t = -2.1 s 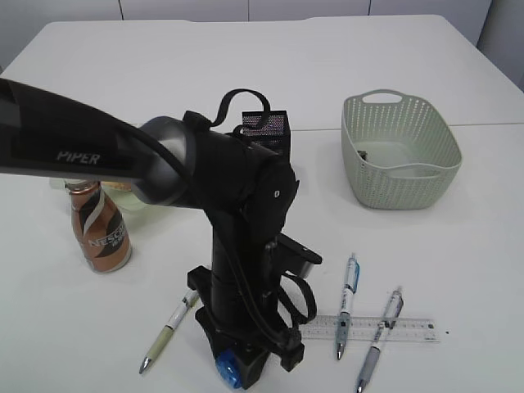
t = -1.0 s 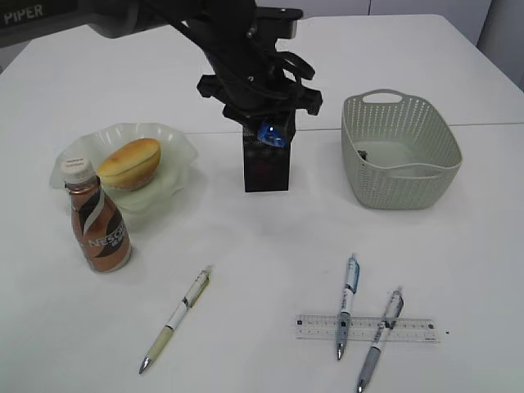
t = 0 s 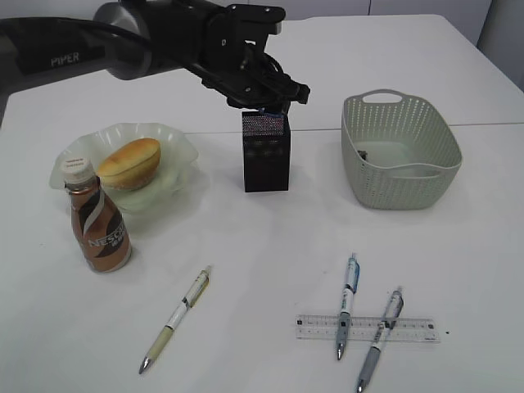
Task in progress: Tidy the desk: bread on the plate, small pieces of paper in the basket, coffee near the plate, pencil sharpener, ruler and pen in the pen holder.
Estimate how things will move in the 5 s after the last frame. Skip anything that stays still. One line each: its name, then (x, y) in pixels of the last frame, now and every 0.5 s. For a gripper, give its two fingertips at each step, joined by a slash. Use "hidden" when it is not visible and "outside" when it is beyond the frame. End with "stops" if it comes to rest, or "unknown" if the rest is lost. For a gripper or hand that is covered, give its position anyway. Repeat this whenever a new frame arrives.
blue pencil sharpener: (273, 111) hidden hidden hidden hidden hidden hidden (262, 118) hidden hidden hidden
robot's left gripper: (267, 104)/(286, 107) (264, 101)/(283, 104) (258, 107)/(276, 109) (260, 125)/(278, 127) (260, 125)/(278, 127) (259, 124)/(277, 126) (259, 125)/(277, 127) (260, 119)/(279, 121) (258, 115)/(277, 117) stops

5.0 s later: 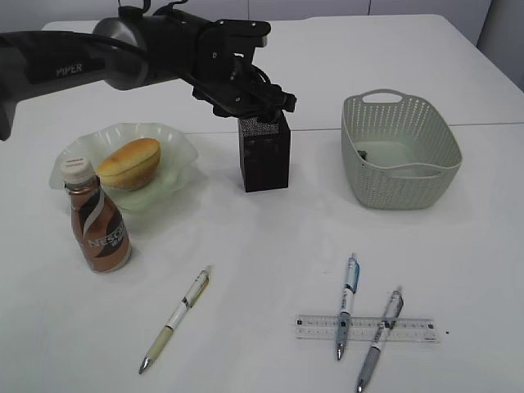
robot's left gripper: (253, 113)/(278, 117) (247, 93)/(276, 97) (188, 85)/(222, 92) (142, 23)/(179, 25) outside outside outside stops
robot's right gripper: outside outside outside outside (508, 183)/outside (415, 254)/(434, 229) (385, 260)/(395, 233) (362, 253)/(375, 224) (355, 282)/(370, 247) (359, 303)/(366, 265) (364, 323)/(371, 284)

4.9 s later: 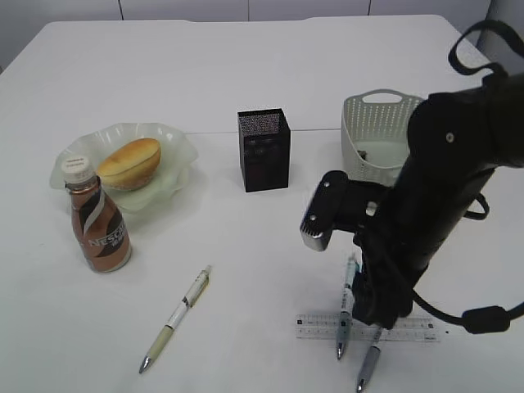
robot's right gripper: (359, 315)/(367, 276) (361, 319)/(367, 280) (361, 321)/(367, 281) (361, 329)/(366, 290) (361, 337)/(366, 298) (360, 334)/(365, 294) (359, 332)/(364, 293) (360, 339)/(365, 300) (359, 341)/(364, 302) (357, 349)/(362, 311) (355, 350)/(361, 312)

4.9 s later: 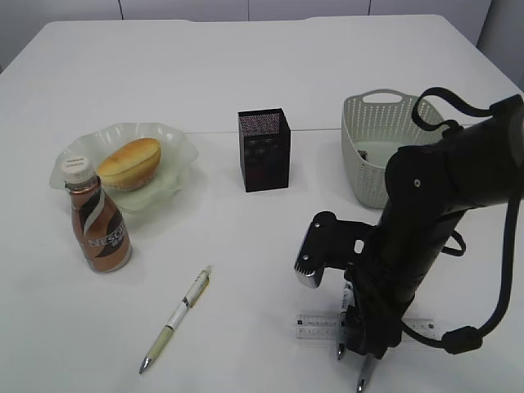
clear plastic ruler: (368, 328) (368, 328) (369, 328) (371, 331) (353, 300) (334, 268) (294, 191) (270, 103) (274, 62) (265, 54) (257, 64)
robot's right gripper: (356, 350)/(361, 312) (355, 350)/(361, 312) (356, 348)/(360, 316) (356, 344)/(359, 323) (361, 352)/(367, 332) (315, 275)/(327, 261) (264, 188)/(280, 179) (255, 101)/(273, 93) (264, 56)/(282, 50) (250, 52)/(269, 45) (245, 61)/(263, 54)

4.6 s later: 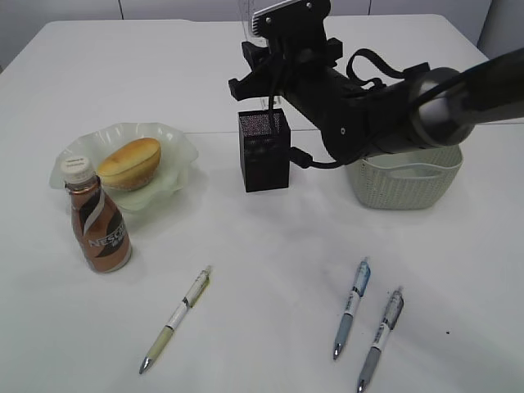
clear plastic ruler: (260, 53) (257, 69) (256, 80) (257, 87) (259, 94) (259, 98) (259, 110) (263, 135) stops
robot's right gripper: (249, 51)/(268, 43) (245, 66)/(263, 59) (245, 81)/(262, 74) (246, 81)/(263, 75) (251, 94)/(268, 88) (250, 97)/(270, 90) (248, 103)/(268, 97) (245, 106)/(268, 98) (242, 54)/(268, 46) (257, 94)/(283, 83) (377, 111)/(412, 98)

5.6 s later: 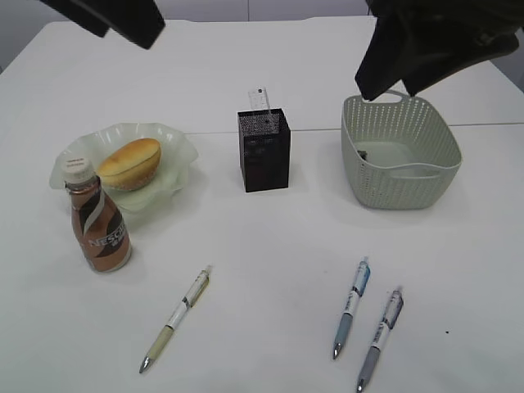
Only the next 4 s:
robot's left gripper: (112, 28)/(150, 36) (190, 141)/(224, 155) (194, 157)/(227, 171) (194, 157)/(228, 171) (194, 157)/(228, 171) (194, 158)/(228, 171) (198, 185)/(232, 198) (161, 251)/(193, 268) (160, 290)/(189, 309)
robot's right gripper: (364, 84)/(403, 81) (392, 98)/(426, 85) (423, 155)/(452, 134) (452, 189)/(483, 174) (464, 274)/(494, 262) (463, 246)/(493, 237) (511, 252)/outside (505, 254)/outside (501, 250)/outside

